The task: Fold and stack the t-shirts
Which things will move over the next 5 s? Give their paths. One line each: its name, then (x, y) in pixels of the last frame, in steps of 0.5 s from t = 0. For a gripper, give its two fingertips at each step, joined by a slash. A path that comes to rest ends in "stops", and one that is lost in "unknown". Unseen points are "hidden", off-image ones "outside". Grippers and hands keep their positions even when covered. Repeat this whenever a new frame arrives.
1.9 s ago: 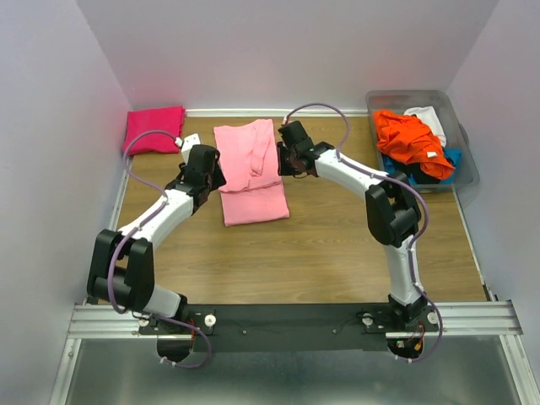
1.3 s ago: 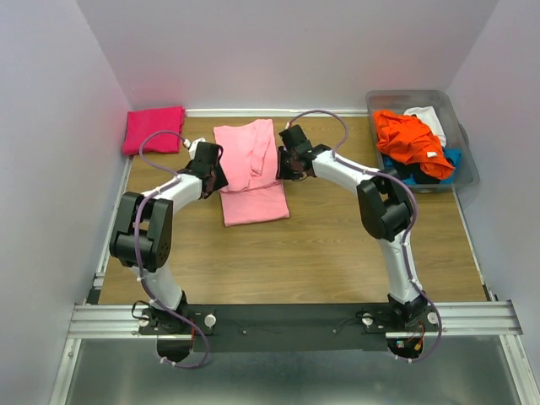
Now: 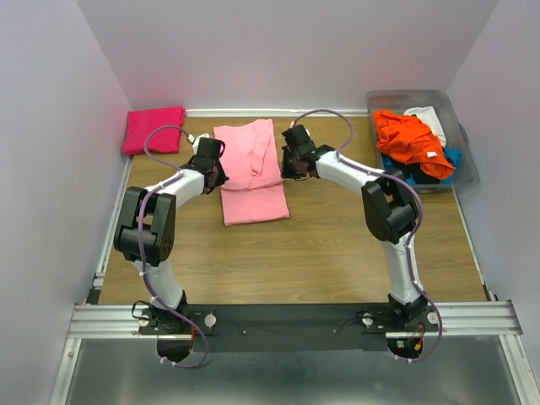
light pink t-shirt: (251, 172) (251, 171) (251, 171) (251, 171) (251, 171) (252, 172) (251, 180) stops
robot's left gripper: (220, 180)/(220, 180) (220, 178)/(220, 178) (219, 179)/(222, 178) (212, 172)/(224, 166) (237, 203)/(239, 202) (243, 210)/(245, 210) (243, 220)/(245, 219) (235, 192)/(238, 191) (235, 215)/(237, 214) (228, 215)/(234, 212) (221, 224)/(231, 220)
robot's right gripper: (283, 175)/(283, 175) (285, 171)/(285, 171) (285, 175)/(286, 175) (277, 168)/(281, 168) (262, 183)/(262, 183) (260, 186)/(260, 186) (262, 155)/(262, 155) (273, 176)/(274, 176) (282, 214)/(282, 214) (287, 217)/(287, 217) (245, 229)/(245, 229)

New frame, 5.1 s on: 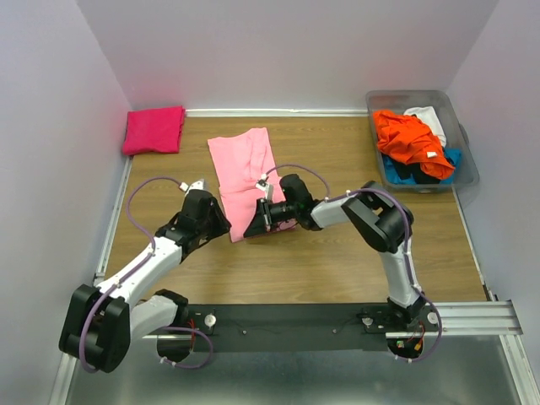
light pink t-shirt: (251, 183) (252, 181) (252, 181) (257, 185) (270, 197) stops
robot's left gripper: (223, 228)/(231, 224) (230, 231)/(237, 228) (236, 231)/(238, 230) (244, 234)/(244, 234) (236, 242)/(244, 238) (241, 250)/(263, 243) (244, 250)/(267, 242) (243, 251)/(266, 244) (241, 252)/(264, 245) (243, 256)/(263, 251) (249, 255)/(265, 251)
robot's right gripper: (245, 235)/(245, 235) (247, 234)/(247, 234) (269, 219)/(269, 219) (290, 227)/(290, 227) (303, 235)/(308, 236) (307, 233)/(323, 232) (312, 244)/(326, 243) (307, 245)/(320, 244) (310, 245)/(310, 245) stops

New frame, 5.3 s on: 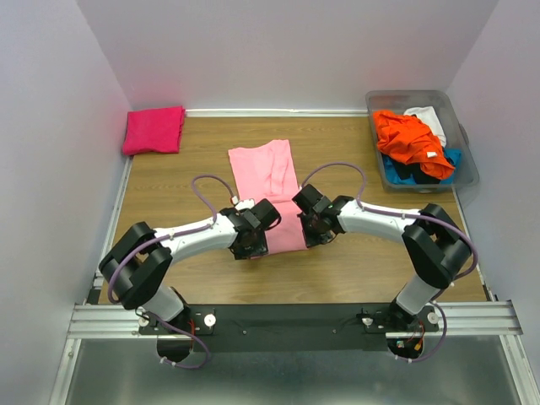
light pink t-shirt: (271, 198) (271, 198) (273, 203) (279, 215) (277, 208) (273, 202) (272, 199) (278, 196) (279, 194) stops
robot's left gripper: (246, 257)/(262, 254) (249, 257)/(260, 255) (256, 259)/(256, 259) (263, 275)/(263, 275) (246, 216)/(246, 216) (236, 188)/(236, 188) (240, 187)/(240, 187) (231, 183)/(248, 180) (244, 176)/(255, 176) (259, 171)/(264, 171) (252, 172)/(264, 169)
robot's right gripper: (309, 245)/(309, 245) (310, 245)/(310, 245) (311, 248)/(311, 248) (331, 264)/(331, 264) (309, 199)/(309, 199) (298, 175)/(298, 175) (300, 178)/(300, 178) (304, 176)/(310, 175) (290, 169)/(298, 168) (297, 172)/(301, 173) (297, 163)/(301, 164)

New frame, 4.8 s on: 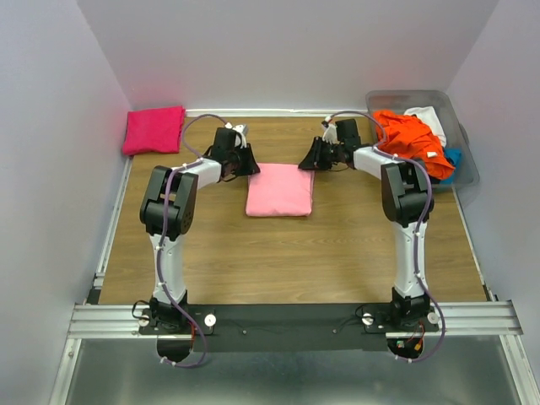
robot's left gripper: (256, 170)/(261, 170) (258, 175)/(267, 174) (260, 222)/(261, 222) (242, 212)/(259, 208) (204, 203)/(228, 194) (199, 206)/(224, 197) (200, 209)/(225, 200) (208, 204)/(232, 197) (214, 206)/(238, 201) (249, 168)/(257, 165) (256, 166)/(259, 165)
robot's right gripper: (299, 166)/(302, 167) (287, 178)/(290, 179) (303, 216)/(305, 217) (293, 196)/(296, 197) (269, 211)/(271, 213) (257, 194)/(260, 195) (243, 216)/(245, 218) (259, 193)/(262, 194) (267, 215)/(271, 216) (288, 189)/(292, 190) (293, 205)/(297, 206)

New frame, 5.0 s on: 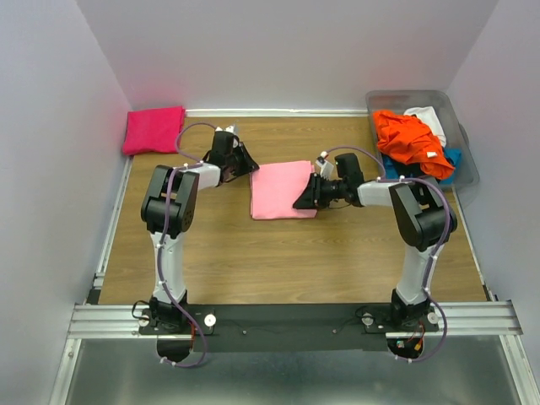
light pink t-shirt: (283, 191) (279, 193) (279, 193) (280, 193) (281, 193) (280, 192) (280, 192) (280, 193) (279, 194) (273, 187) (254, 163)
robot's left gripper: (256, 166)/(259, 165) (236, 170)/(253, 160) (193, 186)/(217, 173) (185, 218)/(209, 204) (193, 219)/(216, 204) (218, 211)/(238, 197) (238, 207)/(254, 191) (249, 202)/(261, 185) (257, 204)/(263, 194) (257, 195)/(257, 195) (238, 160)/(238, 160)
robot's right gripper: (293, 205)/(297, 206) (298, 199)/(306, 200) (255, 221)/(271, 211) (258, 226)/(269, 218) (266, 220)/(266, 220) (266, 214)/(266, 214) (264, 214)/(264, 214) (261, 213)/(261, 213) (260, 213)/(260, 213) (253, 215)/(268, 210) (277, 217)/(301, 208)

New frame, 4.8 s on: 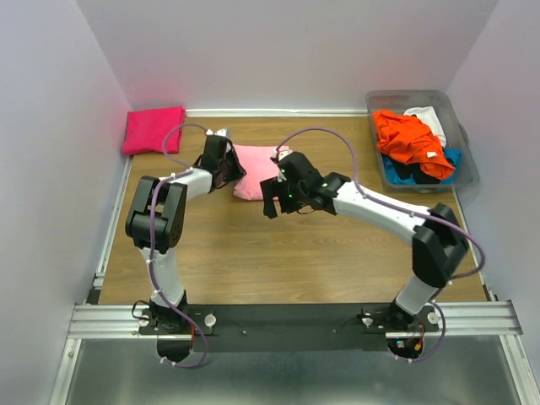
light pink t-shirt: (262, 172) (235, 150) (204, 136) (187, 129) (175, 126) (170, 124) (162, 122) (152, 116) (148, 122) (144, 126) (144, 125)
robot's left gripper: (245, 172)/(245, 172) (214, 137)/(214, 137) (187, 125)/(187, 125) (169, 118)/(169, 118) (159, 113)/(159, 113) (155, 108)/(155, 108) (145, 108)/(145, 108) (134, 104)/(134, 104) (129, 112)/(139, 115) (130, 120)/(143, 121) (151, 123)/(161, 122)
robot's right gripper: (265, 213)/(288, 204) (293, 230)/(318, 220) (301, 240)/(326, 230) (303, 241)/(327, 230) (302, 236)/(327, 227) (302, 239)/(326, 229) (301, 239)/(326, 229) (301, 240)/(325, 229) (299, 239)/(323, 228) stops

